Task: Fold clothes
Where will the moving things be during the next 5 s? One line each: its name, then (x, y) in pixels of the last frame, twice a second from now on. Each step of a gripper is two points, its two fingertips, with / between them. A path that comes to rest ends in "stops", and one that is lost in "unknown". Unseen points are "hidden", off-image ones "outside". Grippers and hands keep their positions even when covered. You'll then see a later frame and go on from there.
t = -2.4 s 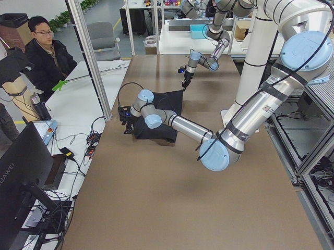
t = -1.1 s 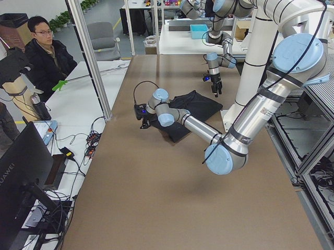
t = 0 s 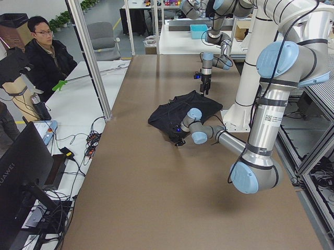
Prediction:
black t-shirt: (184, 114) (184, 114) (183, 115) (177, 118) (167, 121) (163, 122) stops
left gripper: (175, 146)/(178, 144) (174, 143)/(177, 141) (173, 141)/(175, 140) (156, 136)/(158, 135) (132, 127)/(134, 127) (124, 120)/(127, 120) (124, 124)/(127, 123) (124, 128)/(127, 126) (123, 131)/(128, 129) stops
right gripper: (201, 95)/(207, 94) (201, 95)/(207, 94) (202, 96)/(207, 94) (201, 96)/(206, 94) (199, 95)/(204, 93) (196, 97)/(201, 95) (194, 102)/(199, 99) (193, 106)/(197, 103) (194, 111)/(198, 109) (193, 112)/(196, 110) (192, 113)/(195, 111)

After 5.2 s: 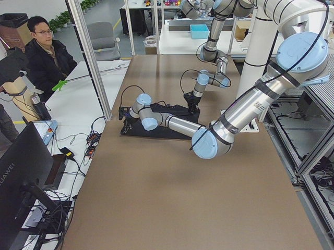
right gripper: (192, 114)/(195, 112) (191, 111)/(194, 110) (190, 109)/(193, 108) (190, 107)/(192, 106) (187, 106)/(189, 105) (185, 105)/(187, 105) (182, 107)/(184, 106) (179, 108)/(182, 107) (177, 109)/(180, 108) (178, 107)/(181, 106) (179, 105)/(181, 105)

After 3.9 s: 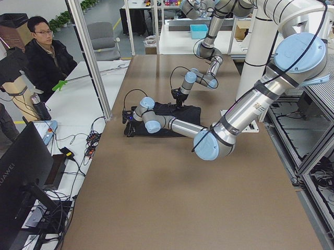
left gripper: (127, 137)/(129, 136) (128, 137)/(130, 136) (128, 136)/(131, 135) (129, 136)/(132, 135) (130, 136)/(133, 135) (131, 136)/(133, 135) (132, 135)/(135, 134) (133, 134)/(137, 133) stops
right gripper: (177, 109)/(180, 108) (178, 107)/(180, 107) (179, 106)/(181, 105) (179, 104)/(182, 104) (176, 106)/(178, 105) (172, 108)/(175, 107) (169, 106)/(172, 104) (166, 102)/(169, 100) (161, 101)/(164, 99) (155, 102)/(158, 100) (152, 101)/(156, 100)

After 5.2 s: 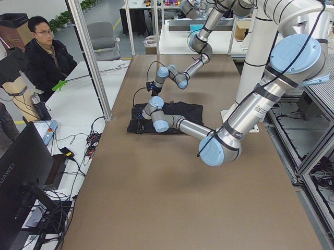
left gripper: (136, 133)/(141, 133) (136, 133)/(141, 133) (137, 134)/(141, 134) (137, 134)/(142, 134) (138, 135)/(143, 135) (139, 135)/(144, 135) (140, 135)/(144, 135) (141, 134)/(145, 134) (159, 134)/(163, 134) (187, 134)/(190, 133) (203, 133)/(206, 133)
right gripper: (152, 101)/(156, 99) (157, 99)/(160, 97) (171, 101)/(175, 100) (184, 104)/(189, 103) (193, 107)/(198, 106) (194, 109)/(199, 108) (195, 109)/(199, 108) (194, 107)/(198, 106) (195, 105)/(198, 105) (197, 104)/(200, 104) (198, 103)/(200, 103)

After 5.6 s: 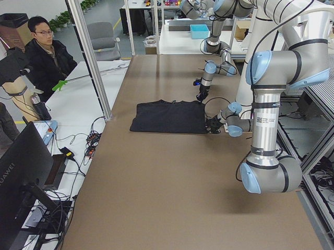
black t-shirt: (169, 118) (170, 117) (171, 116) (169, 115) (163, 115) (160, 116) stops
left gripper: (207, 132)/(209, 132) (206, 126)/(208, 127) (204, 117)/(206, 118) (193, 109)/(195, 110) (171, 113)/(173, 113) (155, 120)/(158, 120) (146, 124)/(149, 123) (137, 128)/(141, 127) (126, 143)/(130, 142) (125, 174)/(128, 174) (125, 207)/(128, 209)
right gripper: (198, 103)/(200, 103) (199, 102)/(201, 102) (197, 95)/(199, 95) (185, 88)/(187, 88) (165, 90)/(167, 90) (153, 95)/(155, 95) (146, 96)/(149, 95) (140, 96)/(144, 95) (141, 86)/(143, 86) (147, 72)/(150, 71) (154, 57)/(157, 56)

